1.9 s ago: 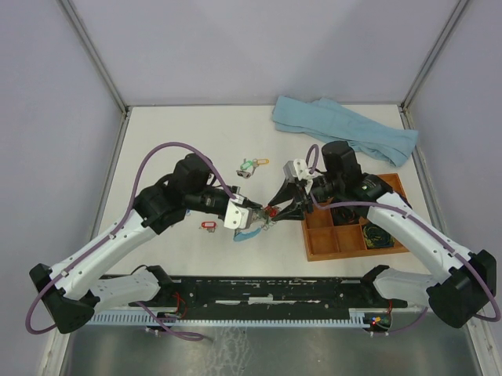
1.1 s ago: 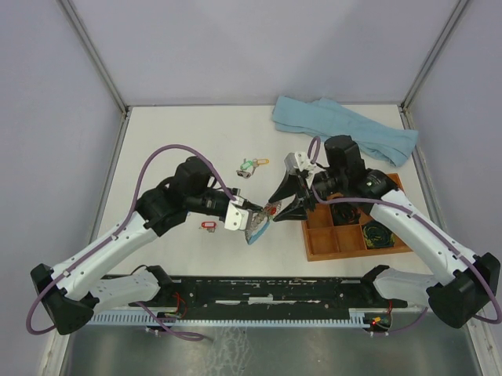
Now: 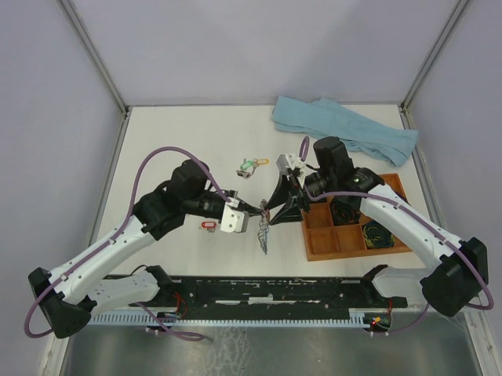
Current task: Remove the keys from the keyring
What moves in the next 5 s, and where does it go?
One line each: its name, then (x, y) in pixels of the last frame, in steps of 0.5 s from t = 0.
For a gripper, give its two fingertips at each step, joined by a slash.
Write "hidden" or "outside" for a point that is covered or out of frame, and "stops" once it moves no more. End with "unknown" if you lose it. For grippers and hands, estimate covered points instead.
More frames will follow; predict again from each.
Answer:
large metal keyring with blue handle: (264, 227) (260, 226) (259, 224) (258, 223) (257, 222) (255, 217) (253, 213) (248, 206) (246, 202) (251, 203) (256, 204)
key with red tag: (266, 214) (268, 218) (268, 218) (267, 219) (266, 219) (272, 213) (278, 206) (274, 193) (271, 181) (273, 175) (275, 169)
robot's left gripper: (263, 213)/(263, 213) (262, 213)/(262, 213) (261, 212)/(261, 212) (261, 210)/(261, 210) (259, 208)/(259, 208) (256, 211)/(256, 211) (251, 202)/(251, 202) (238, 191)/(238, 191) (234, 189)/(234, 189) (237, 190)/(237, 190) (244, 192)/(244, 192)
robot's right gripper: (270, 222)/(265, 209) (270, 222)/(267, 213) (268, 222)/(265, 215) (264, 217)/(263, 214) (264, 215)/(264, 215) (268, 218)/(268, 218) (273, 209)/(273, 209) (274, 191)/(274, 191) (270, 175)/(270, 175) (275, 166)/(285, 159) (280, 191)/(281, 165)

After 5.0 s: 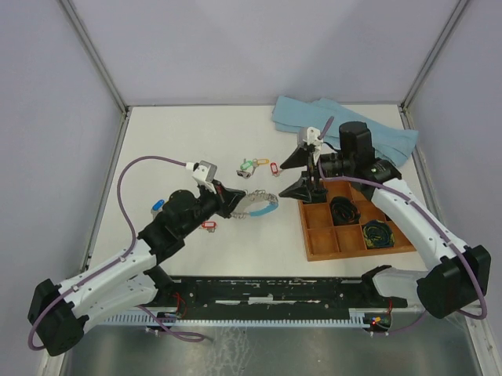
large metal keyring with blue handle: (256, 204) (259, 204) (261, 203) (262, 201) (261, 201) (261, 200) (261, 199) (261, 199) (262, 202) (267, 204) hidden
robot's left gripper: (244, 192)/(244, 192) (253, 191)/(253, 191) (256, 187)/(256, 187) (257, 185)/(257, 185) (257, 184)/(257, 184) (257, 184)/(257, 184) (257, 183)/(257, 183) (257, 183)/(257, 183) (257, 184)/(257, 184) (253, 183)/(256, 183) (234, 188)/(244, 192)
robot's right gripper: (280, 193)/(281, 167) (274, 203)/(274, 178) (268, 210)/(267, 190) (268, 211)/(267, 193) (269, 214)/(268, 196) (270, 213)/(269, 199) (268, 207)/(268, 198) (268, 204)/(268, 198) (268, 202)/(268, 200) (272, 202)/(272, 200) (291, 195)/(291, 192)

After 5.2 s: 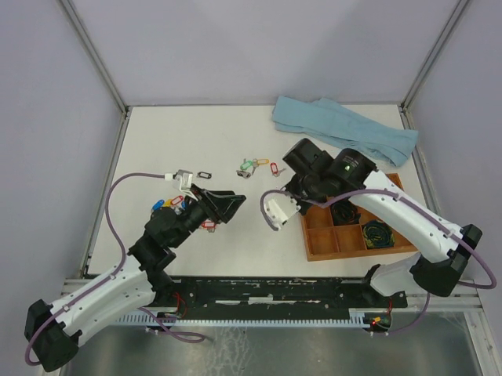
large metal keyring with blue handle: hidden (290, 169) (272, 167) (268, 170) (264, 176) (256, 177) (243, 174) (239, 163) (239, 155) (234, 158) (229, 160)
key with green tag: hidden hidden (275, 202) (272, 205) (269, 209) (257, 210) (244, 206) (243, 197) (244, 188) (239, 191) (234, 194)
robot's left gripper: (234, 191)/(244, 195) (235, 186)/(245, 191) (230, 178)/(230, 177) (248, 170)/(240, 171) (261, 173)/(258, 172) (258, 172)/(256, 171) (234, 160)/(233, 162) (229, 149)/(228, 150) (229, 142)/(228, 142) (225, 143)/(224, 144) (217, 148)/(216, 149)
robot's right gripper: (301, 188)/(300, 186) (295, 165)/(293, 164) (279, 174)/(278, 173) (275, 178)/(274, 177) (272, 183)/(272, 183) (280, 184)/(273, 181) (300, 198)/(294, 193) (288, 224)/(289, 198) (267, 200)/(280, 175) (295, 197)/(301, 177) (270, 178)/(274, 168)

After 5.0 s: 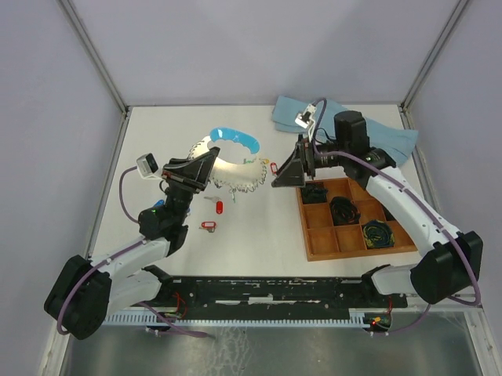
large metal keyring with blue handle: (229, 160) (233, 163) (238, 166) (248, 171) (256, 176) (259, 179) (257, 178) (251, 166) (244, 152) (241, 143) (246, 144)
key with green tag: (234, 194) (236, 195) (239, 197) (248, 205) (260, 206) (259, 212) (258, 212) (258, 197) (258, 178) (258, 167) (265, 164)
robot's left gripper: (217, 147)/(216, 149) (225, 149)/(224, 150) (226, 150)/(225, 152) (234, 160)/(242, 173) (247, 175)/(252, 184) (252, 185)/(253, 186) (251, 182)/(251, 183) (242, 172)/(243, 173) (237, 154)/(238, 153) (238, 144)/(238, 144) (246, 146)/(246, 145)
robot's right gripper: (272, 183)/(276, 173) (255, 166)/(256, 157) (253, 168)/(253, 168) (263, 169)/(263, 169) (269, 176)/(269, 176) (271, 179)/(271, 179) (275, 179)/(274, 169) (291, 173)/(292, 151) (278, 199)/(280, 174) (262, 185)/(272, 161) (256, 176)/(265, 156)

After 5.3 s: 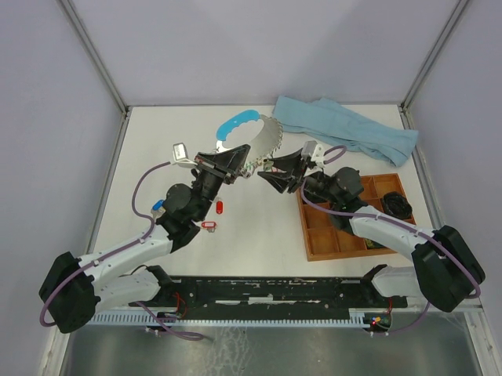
large metal keyring with blue handle: (249, 144) (248, 144) (248, 143) (247, 143) (246, 142) (239, 155) (244, 168) (258, 183) (282, 208) (286, 215) (285, 214)
key with green tag: (267, 164) (267, 164) (267, 164) (265, 163) (264, 163) (267, 168) (273, 179) (279, 185) (286, 185) (290, 192) (289, 195)
robot's left gripper: (247, 145)/(247, 145) (247, 145)/(247, 144) (247, 144)/(247, 144) (246, 144)/(246, 143) (246, 143)/(245, 142) (231, 155)/(231, 154) (238, 170)/(238, 169) (243, 178)/(242, 175) (226, 189)/(230, 185) (241, 193)/(246, 198) (249, 200)/(252, 207)
robot's right gripper: (258, 171)/(263, 161) (259, 172)/(261, 165) (261, 169)/(263, 163) (260, 167)/(262, 163) (260, 167)/(261, 165) (264, 166)/(264, 166) (278, 183)/(278, 183) (281, 189)/(281, 189) (288, 191)/(288, 191) (290, 195)/(290, 195) (290, 198)/(290, 198)

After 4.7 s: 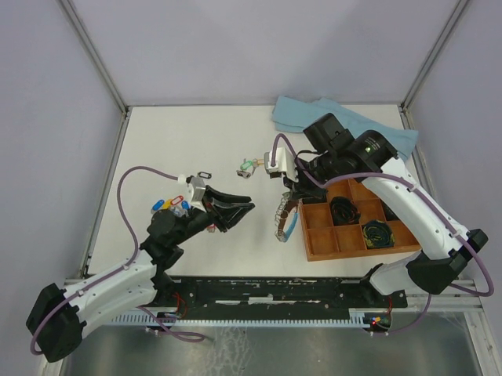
large metal keyring with blue handle: (287, 216) (285, 212) (275, 210) (284, 219) (282, 216) (280, 218) (280, 223) (282, 226) (283, 226) (282, 221) (279, 224)
key with green tag: (291, 194) (289, 196) (288, 195) (287, 199) (286, 202) (286, 204) (286, 206) stops
robot's left gripper: (251, 198)/(254, 203) (247, 199)/(250, 207) (264, 210)/(266, 218) (267, 206)/(269, 213) (275, 205)/(276, 210) (279, 205)/(280, 210) (281, 206)/(282, 211) (282, 211)/(283, 215) stops
robot's right gripper: (291, 197)/(291, 197) (290, 199)/(290, 199) (289, 200)/(289, 200) (289, 203)/(289, 203) (288, 205)/(288, 205) (288, 207)/(288, 207) stops

